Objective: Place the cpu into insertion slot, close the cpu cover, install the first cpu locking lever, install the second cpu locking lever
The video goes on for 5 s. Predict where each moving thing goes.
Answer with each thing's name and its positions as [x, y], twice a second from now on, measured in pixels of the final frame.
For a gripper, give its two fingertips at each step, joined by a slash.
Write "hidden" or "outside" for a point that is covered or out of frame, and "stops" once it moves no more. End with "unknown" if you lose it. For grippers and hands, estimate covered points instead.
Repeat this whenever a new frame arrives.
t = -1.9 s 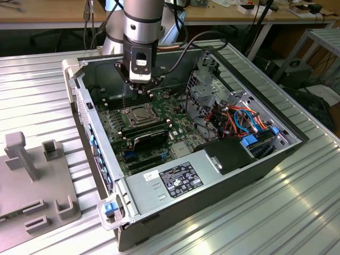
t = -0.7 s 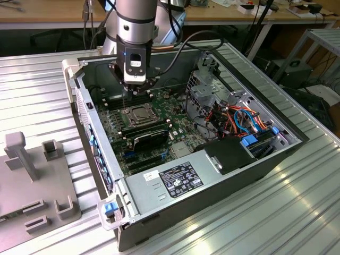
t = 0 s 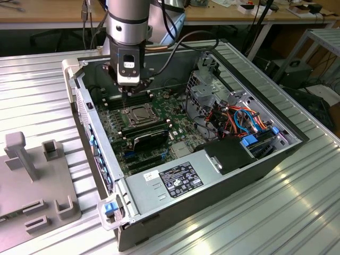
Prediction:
metal CPU locking lever: [124, 103] [124, 103] [124, 103] [124, 103] [124, 103] [124, 103] [125, 102] [128, 102] [131, 102] stops
gripper: [128, 99]/[128, 99] [126, 99]/[126, 99] [124, 100]/[124, 100] [122, 100]/[122, 100] [120, 99]/[120, 99] [120, 99]/[120, 99] [118, 98]/[118, 97] [119, 97]/[119, 97] [122, 97]/[122, 97] [127, 98]/[127, 98] [128, 98]/[127, 98]

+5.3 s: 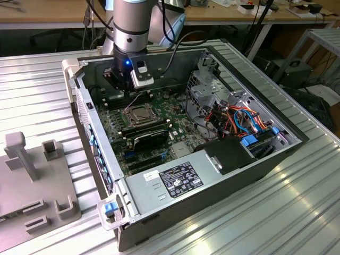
gripper: [128, 98]/[127, 98] [128, 98]/[127, 98] [128, 98]/[127, 98] [128, 100]/[128, 100] [131, 101]/[131, 101] [135, 100]/[135, 100] stops

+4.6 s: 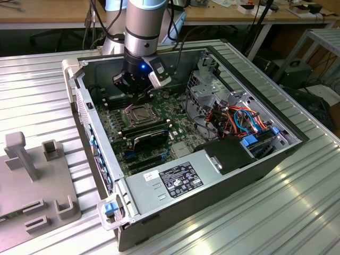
gripper: [135, 100]/[135, 100] [135, 100]/[135, 100] [135, 100]/[135, 100] [135, 100]/[135, 100] [136, 100]/[136, 100] [139, 100]/[139, 100] [142, 100]/[142, 100] stops

